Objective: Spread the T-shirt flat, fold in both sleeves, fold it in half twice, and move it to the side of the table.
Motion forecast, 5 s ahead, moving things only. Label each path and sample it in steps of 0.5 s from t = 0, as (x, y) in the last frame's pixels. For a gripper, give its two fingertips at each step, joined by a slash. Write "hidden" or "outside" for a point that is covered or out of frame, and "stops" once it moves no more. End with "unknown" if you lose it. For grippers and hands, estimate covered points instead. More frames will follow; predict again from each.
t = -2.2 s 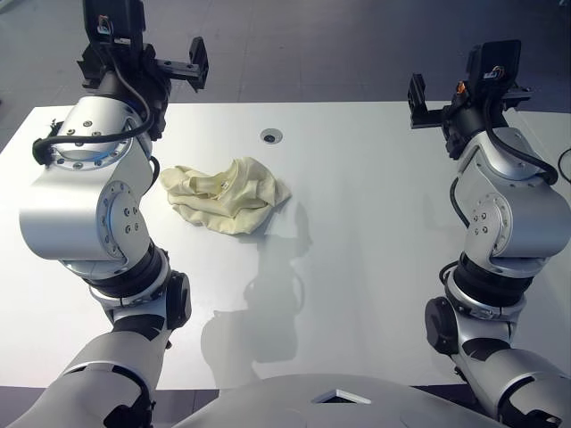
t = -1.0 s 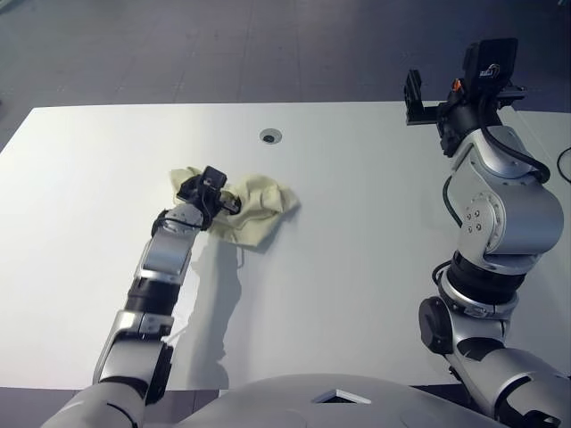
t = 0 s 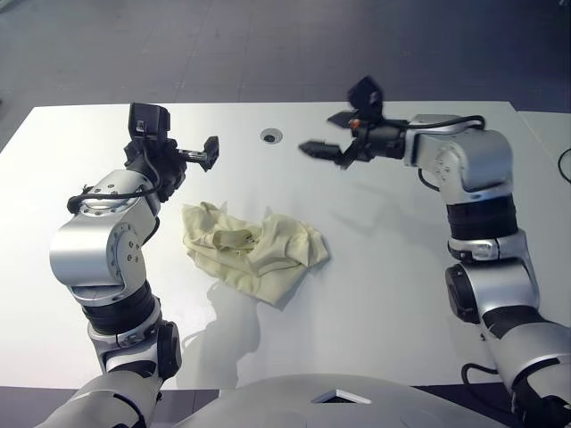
pale yellow T-shirt: (255, 251) (255, 251) (255, 251) (255, 251) (258, 248) (266, 241) stops
left gripper: (215, 137)/(142, 128) (197, 116)/(117, 112) (199, 116)/(120, 113) (206, 117)/(127, 114) (210, 122)/(137, 114) (219, 134)/(161, 114) (245, 188)/(230, 148) (243, 208)/(236, 169) (241, 216)/(236, 186) (244, 212)/(240, 198) (245, 211)/(243, 204)
right gripper: (299, 146)/(327, 119) (288, 218)/(288, 184) (278, 226)/(277, 198) (277, 229)/(278, 214) (289, 222)/(291, 211) (317, 201)/(321, 192) (311, 205)/(316, 195) stops

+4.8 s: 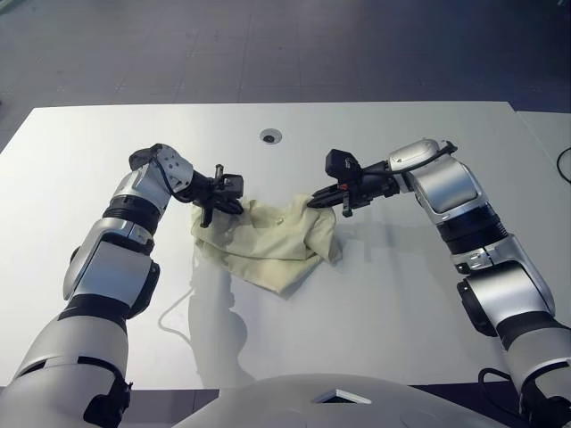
pale yellow T-shirt: (266, 242) (266, 242) (267, 242) (267, 243) (266, 243) (266, 243) (283, 213) (302, 168) (304, 115) (298, 80) (295, 70)
left gripper: (244, 211)/(242, 207) (247, 211)/(244, 201) (250, 210)/(246, 194) (250, 214)/(245, 190) (249, 215)/(245, 196) (247, 211)/(245, 206) (260, 168)/(258, 164) (259, 114)/(257, 110) (243, 56)/(241, 52) (229, 13)/(226, 11) (226, 0)/(223, 0)
right gripper: (307, 205)/(312, 195) (307, 204)/(312, 195) (307, 204)/(312, 195) (306, 203)/(311, 193) (305, 202)/(310, 193) (304, 202)/(310, 193) (317, 171)/(322, 163) (342, 116)/(347, 111) (364, 45)/(368, 41) (376, 6)/(379, 4) (379, 0)/(383, 0)

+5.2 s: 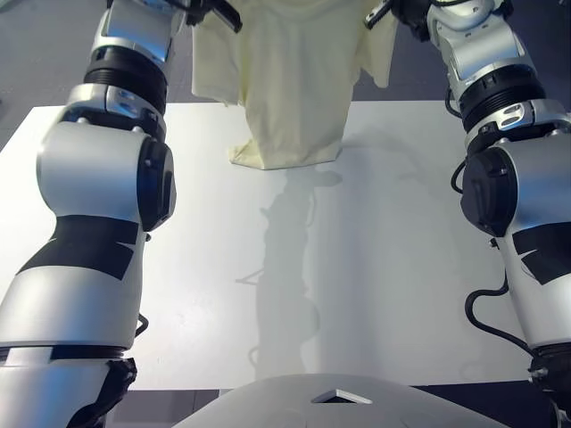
pale yellow T-shirt: (294, 70) (293, 107) (296, 198) (292, 235) (288, 272) stops
left gripper: (227, 0)/(224, 0) (246, 53)/(244, 48) (234, 205)/(232, 200) (236, 233)/(239, 217) (239, 261)/(246, 235) (245, 251)/(247, 205) (243, 268)/(252, 221) (243, 268)/(253, 222) (263, 230)/(260, 182) (270, 195)/(255, 148) (258, 178)/(237, 136)
right gripper: (379, 0)/(383, 0) (356, 61)/(363, 49) (377, 195)/(381, 182) (370, 229)/(369, 209) (364, 262)/(358, 235) (329, 169)/(339, 138) (336, 184)/(344, 140) (336, 185)/(342, 143) (342, 162)/(362, 124) (342, 157)/(370, 124) (336, 178)/(365, 144)

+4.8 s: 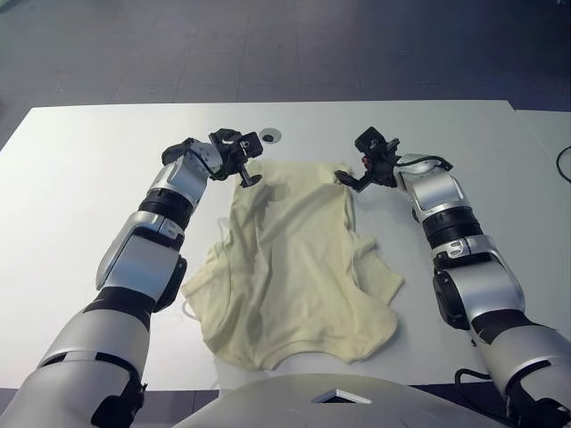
pale yellow T-shirt: (292, 269) (292, 269) (294, 263) (295, 257) (295, 256) (295, 257) (294, 258) (294, 259) (294, 259) (252, 263) (253, 262)
left gripper: (261, 177)/(241, 134) (252, 180)/(231, 138) (243, 179)/(223, 137) (233, 164)/(205, 126) (201, 152)/(148, 141) (183, 274)/(144, 279) (209, 286)/(179, 291) (203, 274)/(192, 282) (198, 279)/(194, 282) (140, 264)/(137, 267) (153, 229)/(152, 246)
right gripper: (335, 173)/(363, 140) (339, 185)/(367, 151) (347, 184)/(375, 151) (348, 163)/(381, 135) (374, 154)/(411, 147) (434, 214)/(451, 226) (457, 158)/(465, 181) (448, 145)/(458, 169) (441, 146)/(451, 169) (438, 147)/(449, 171) (435, 166)/(444, 188)

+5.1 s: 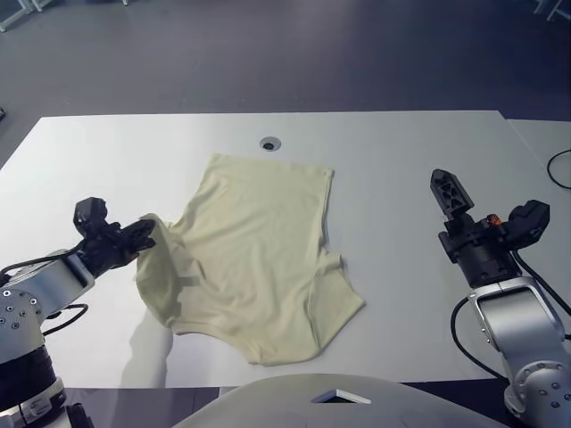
pale yellow T-shirt: (253, 262) (258, 262) (260, 262) (260, 262) (260, 262) (259, 262) (264, 262) (288, 261) (301, 260) (297, 260) (292, 259)
left gripper: (155, 222)/(155, 242) (194, 250)/(193, 278) (231, 249)/(225, 276) (219, 203)/(209, 216) (219, 179)/(207, 193) (219, 178)/(208, 192) (219, 177)/(208, 191) (218, 180)/(200, 193) (219, 184)/(187, 191) (222, 181)/(180, 181) (225, 179)/(172, 170)
right gripper: (434, 170)/(443, 192) (430, 173)/(438, 194) (404, 190)/(412, 211) (359, 268)/(368, 282) (338, 278)/(350, 297) (346, 291)/(353, 302) (362, 297)/(365, 302) (395, 271)/(398, 277) (397, 248)/(403, 250) (376, 231)/(387, 228) (355, 215)/(372, 205)

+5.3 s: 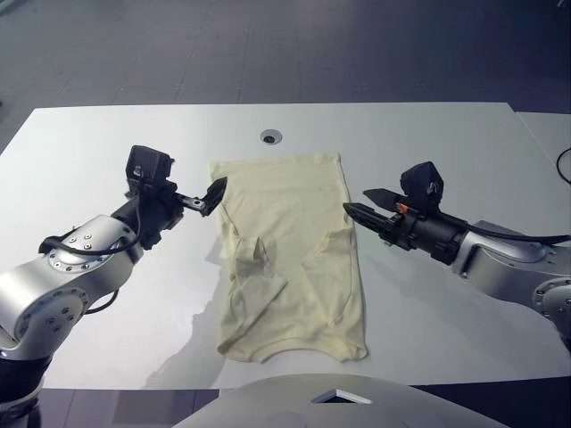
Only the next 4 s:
pale yellow T-shirt: (290, 259) (290, 259) (290, 260) (290, 260) (290, 260) (293, 262) (297, 264) (301, 266) (300, 247)
left gripper: (227, 177)/(168, 164) (227, 264)/(201, 230) (227, 351)/(234, 297) (232, 348)/(240, 315) (235, 338)/(239, 328) (238, 332)/(241, 326) (241, 327)/(244, 320) (245, 322)/(247, 315) (250, 254)/(250, 248)
right gripper: (343, 205)/(363, 192) (358, 273)/(361, 241) (373, 342)/(360, 290) (356, 338)/(344, 299) (351, 333)/(344, 316) (358, 328)/(352, 316) (367, 323)/(362, 312) (376, 318)/(371, 307) (359, 258)/(361, 247)

